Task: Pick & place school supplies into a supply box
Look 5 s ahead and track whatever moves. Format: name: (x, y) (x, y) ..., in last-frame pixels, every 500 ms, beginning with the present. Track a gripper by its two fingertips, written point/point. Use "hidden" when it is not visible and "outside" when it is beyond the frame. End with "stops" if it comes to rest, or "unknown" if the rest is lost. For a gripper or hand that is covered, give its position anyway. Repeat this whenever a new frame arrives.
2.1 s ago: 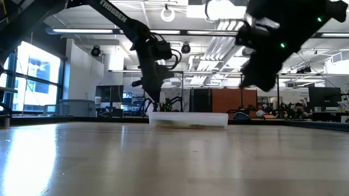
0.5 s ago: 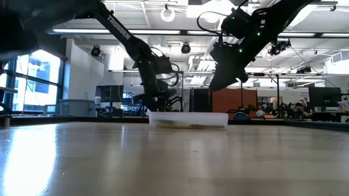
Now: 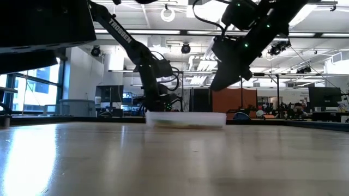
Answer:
translucent supply box with pink lid: (186, 120) (170, 120) (182, 118) (190, 111) (191, 109) (197, 107) (193, 105) (189, 103) (185, 100) (179, 106) (172, 111)
robot's left gripper: (158, 118)/(160, 118) (165, 118)/(166, 118) (179, 107)/(180, 107) (191, 94)/(191, 93) (196, 91)/(196, 91) (204, 86)/(204, 86) (205, 85)/(206, 85) (201, 82)/(205, 81) (192, 40)/(195, 37) (185, 2)/outside outside
robot's right gripper: (210, 89)/(213, 90) (214, 93)/(217, 96) (243, 91)/(247, 96) (236, 77)/(239, 82) (237, 93)/(240, 97) (240, 104)/(243, 108) (234, 98)/(235, 101) (234, 98)/(234, 99) (209, 86)/(209, 86) (189, 73)/(190, 73) (160, 95)/(160, 95)

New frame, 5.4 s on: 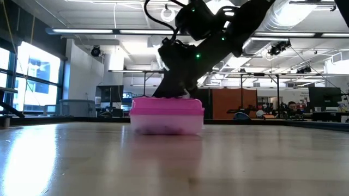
translucent supply box with pink lid: (167, 116) (188, 116) (209, 116) (217, 117) (218, 117) (230, 117) (239, 118) stops
robot's left gripper: outside (148, 1)/outside (166, 49)/(169, 47) (187, 93)/(190, 92) (176, 107)/(177, 106) (182, 104)/(182, 104) (185, 97)/(186, 96) (129, 26)/(130, 25) (102, 31)/(101, 28) (86, 46)/(84, 44) (84, 43)/(81, 41)
robot's right gripper: (158, 117)/(158, 117) (192, 86)/(192, 86) (225, 72)/(225, 72) (227, 105)/(227, 105) (257, 98)/(257, 98) (264, 94)/(264, 94) (260, 94)/(260, 94) (269, 36)/(269, 36) (284, 22)/(284, 22) (279, 33)/(279, 33) (276, 39)/(276, 39)

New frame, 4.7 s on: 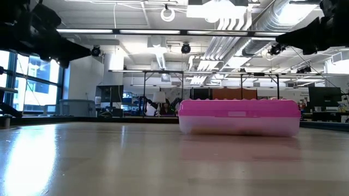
robot's left gripper: (90, 54)/(89, 52) (83, 48)/(79, 45) stops

